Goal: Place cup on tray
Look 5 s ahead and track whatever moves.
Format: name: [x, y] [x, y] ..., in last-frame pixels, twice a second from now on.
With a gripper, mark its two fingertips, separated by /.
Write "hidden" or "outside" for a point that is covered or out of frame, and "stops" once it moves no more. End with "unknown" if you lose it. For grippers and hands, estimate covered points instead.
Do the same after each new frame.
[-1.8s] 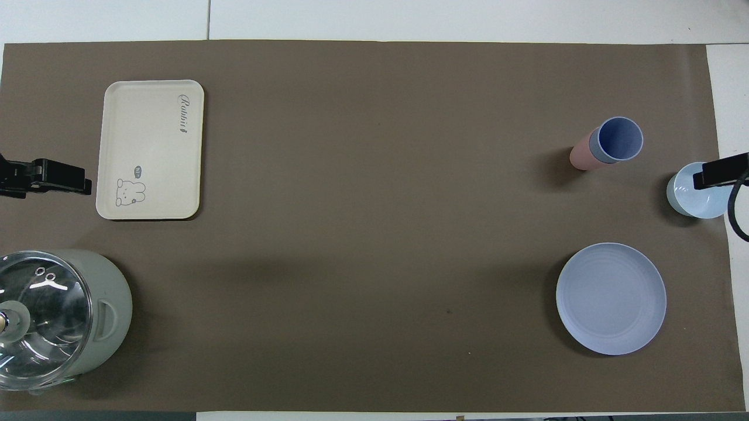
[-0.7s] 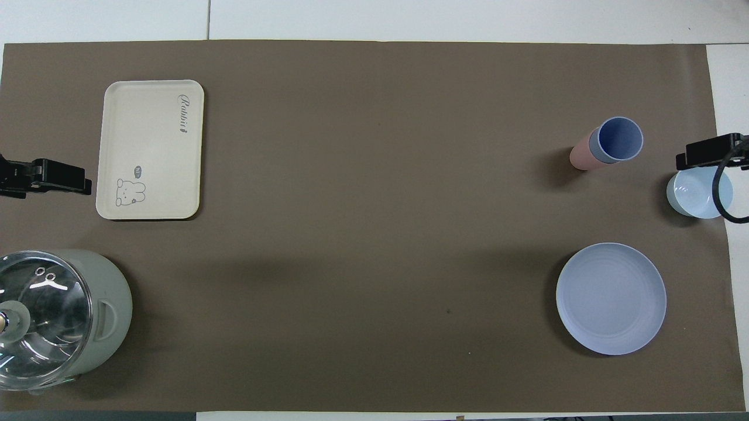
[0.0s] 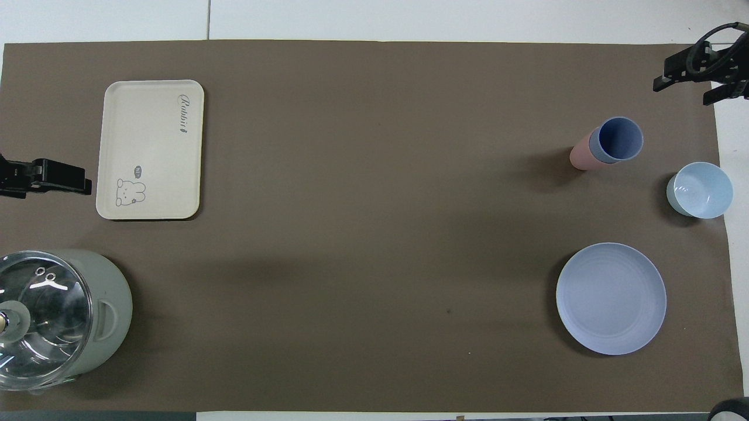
blue cup: [611, 143] [611, 143] [611, 143] [611, 143] [611, 143] [611, 143] [612, 144] [613, 147] [615, 141] [599, 139] [521, 129]
pink cup: [598, 149] [598, 149] [598, 149] [598, 149] [598, 149] [598, 149] [598, 150] [599, 152] [598, 148] [577, 148] [502, 141]
robot's right gripper: [705, 97]/[657, 85] [679, 110]/[642, 93] [646, 131]/[617, 104] [633, 149]/[605, 119] [624, 159]/[597, 126] [613, 162]/[589, 128] [610, 167]/[587, 133] [602, 168]/[585, 140] [598, 165]/[584, 135] [592, 167]/[579, 132] [505, 164]/[494, 127]

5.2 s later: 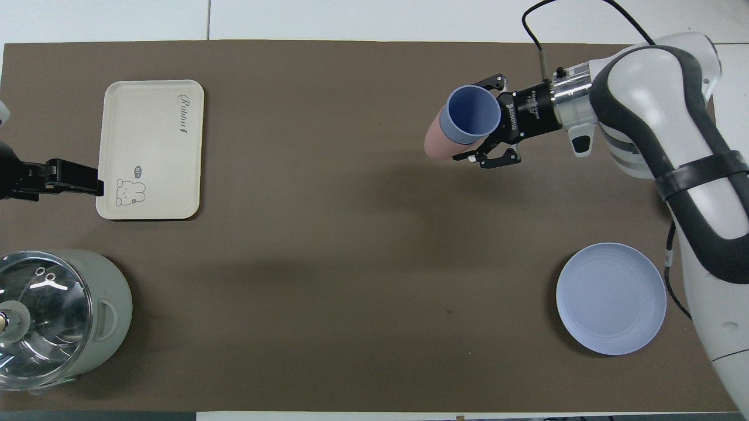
blue cup: [467, 117] [383, 129] [331, 145] [313, 154] [315, 152] [314, 151] [309, 146] [278, 129] [187, 114] [118, 127] [130, 147]
pink cup: [453, 131] [377, 141] [329, 153] [313, 160] [315, 158] [314, 158] [316, 156] [343, 146] [424, 133] [527, 139] [576, 152]
robot's left gripper: [101, 186]/[40, 192] [220, 159]/[163, 183] [290, 144]/[240, 175] [290, 144]/[250, 167] [307, 151]/[274, 169] [292, 159]/[289, 161] [289, 157]/[287, 158] [271, 152]/[269, 153] [136, 115]/[134, 117] [99, 138]/[97, 139] [111, 155]/[110, 156]
robot's right gripper: [450, 156]/[443, 117] [380, 167]/[377, 128] [320, 182]/[321, 142] [316, 185]/[318, 146] [316, 185]/[318, 146] [317, 183]/[319, 144] [317, 183]/[319, 143] [328, 177]/[331, 138] [422, 152]/[423, 114] [529, 162]/[524, 126] [583, 176]/[576, 141]

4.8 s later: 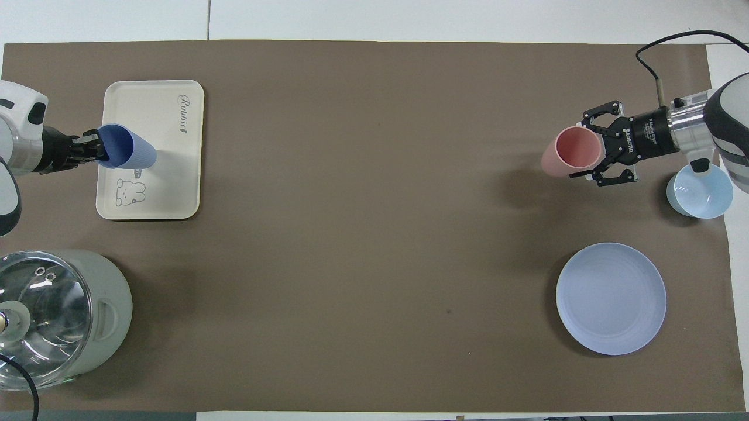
pink cup: [572, 152] [582, 152] [588, 153] stops
robot's left gripper: [103, 154]/[102, 155] [114, 153]/[112, 154] [119, 152]/[116, 153] [119, 137]/[81, 145] [118, 155]/[62, 158] [76, 165]/[13, 165] [80, 168]/[18, 169] [76, 168]/[14, 168] [71, 168]/[8, 168] [69, 177]/[5, 177] [71, 179]/[7, 179]
robot's right gripper: [568, 174]/[560, 138] [588, 173]/[578, 140] [588, 172]/[576, 141] [589, 173]/[576, 142] [589, 174]/[576, 143] [594, 178]/[578, 140] [637, 183]/[619, 145] [698, 166]/[666, 129] [725, 157]/[671, 133] outside/[717, 175] outside/[709, 209]

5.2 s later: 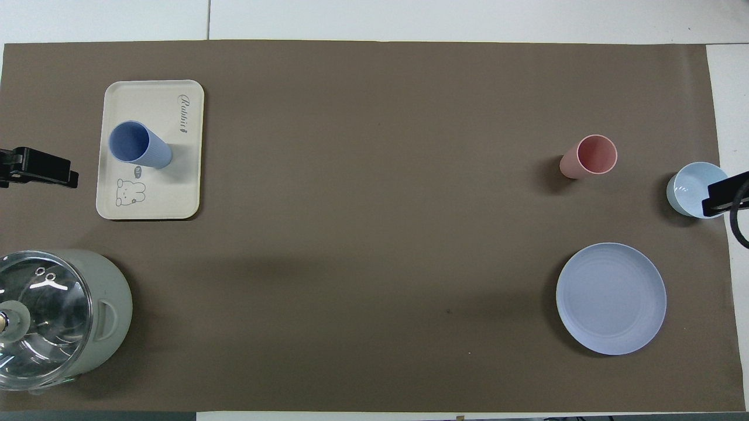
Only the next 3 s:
robot's right gripper: outside/[708, 208] outside/[708, 198] outside/[700, 199] outside/[700, 195] stops

